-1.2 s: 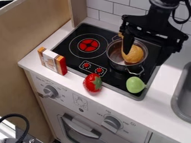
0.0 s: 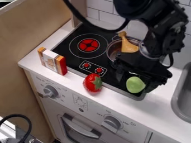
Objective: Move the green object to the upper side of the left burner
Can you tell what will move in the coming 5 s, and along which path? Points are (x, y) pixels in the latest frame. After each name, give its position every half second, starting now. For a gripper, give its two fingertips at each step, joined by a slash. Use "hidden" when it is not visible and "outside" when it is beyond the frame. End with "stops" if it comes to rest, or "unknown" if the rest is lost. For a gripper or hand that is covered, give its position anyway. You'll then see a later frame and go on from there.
green toy pear: (135, 85) (136, 86) (137, 87) (137, 89) (136, 74) (123, 46) (101, 24) (94, 25) (98, 31) hidden hidden
black robot gripper: (118, 81)/(146, 92) (121, 84)/(146, 95) (123, 87)/(145, 97) (123, 90)/(144, 99) (122, 76)/(145, 84) (111, 48)/(131, 56) (92, 25)/(106, 34) (87, 26)/(98, 34) (91, 32)/(102, 39) (91, 37)/(105, 44) (90, 36)/(108, 45)

